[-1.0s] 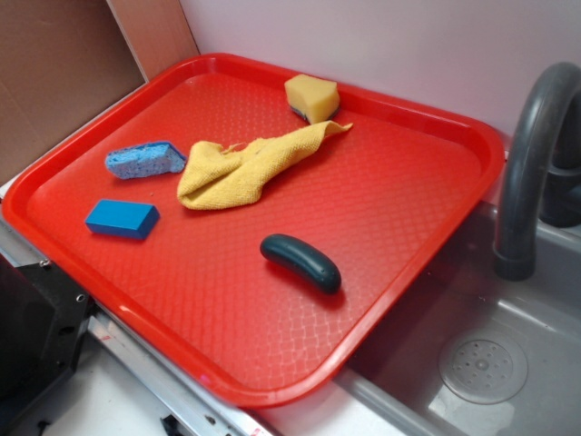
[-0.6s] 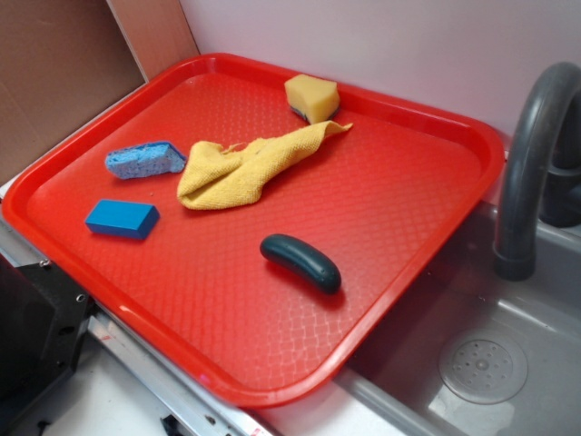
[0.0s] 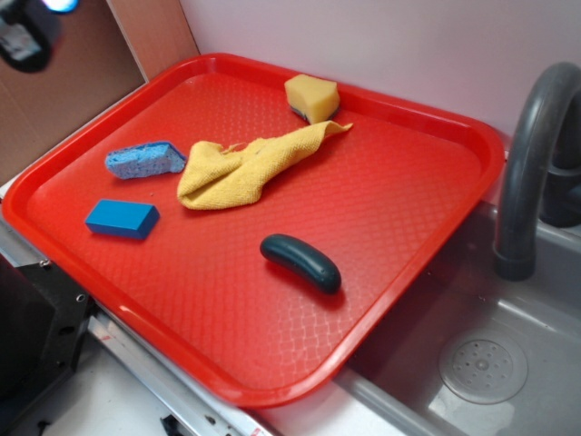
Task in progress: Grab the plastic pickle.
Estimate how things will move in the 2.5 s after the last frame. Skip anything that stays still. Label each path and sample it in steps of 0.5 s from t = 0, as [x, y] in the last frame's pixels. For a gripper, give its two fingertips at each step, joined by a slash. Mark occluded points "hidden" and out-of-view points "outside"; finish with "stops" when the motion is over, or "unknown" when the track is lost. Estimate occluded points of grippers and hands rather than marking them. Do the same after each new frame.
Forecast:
robot's right gripper: outside/[69, 37] [233, 65]/[184, 123] [295, 151]/[248, 215] [332, 225]/[292, 286] [336, 265]/[295, 322] [339, 278]/[308, 316]

